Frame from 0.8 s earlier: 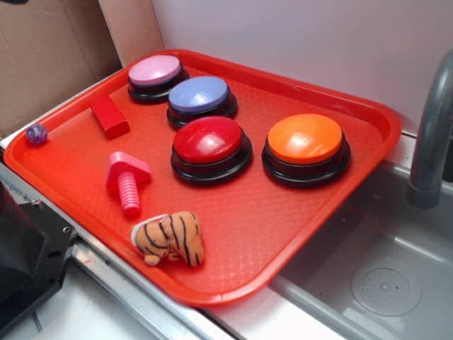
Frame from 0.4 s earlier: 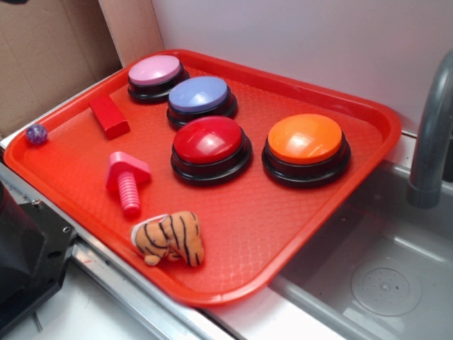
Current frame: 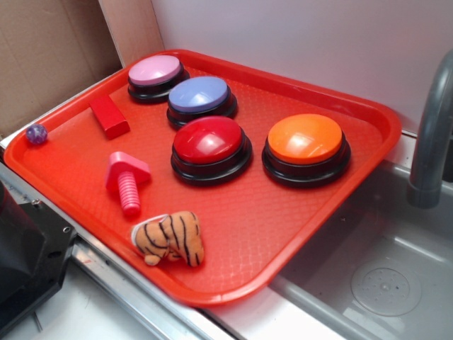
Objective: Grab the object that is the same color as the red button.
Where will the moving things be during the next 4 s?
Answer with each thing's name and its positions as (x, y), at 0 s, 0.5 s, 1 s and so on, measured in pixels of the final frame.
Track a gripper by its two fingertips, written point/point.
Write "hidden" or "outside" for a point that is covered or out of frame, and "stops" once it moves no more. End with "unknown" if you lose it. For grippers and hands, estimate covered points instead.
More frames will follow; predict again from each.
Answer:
red rectangular block: (109, 116) (109, 116) (109, 116) (109, 116) (109, 116) (109, 116) (110, 117) (111, 77) (112, 54)
robot's right gripper: outside (26, 14)/(75, 2) (47, 57)/(99, 41) (79, 100)/(127, 81) (96, 125)/(140, 106) (101, 132)/(135, 116) (105, 129)/(136, 115) (105, 79)/(137, 69) (108, 65)/(131, 65)

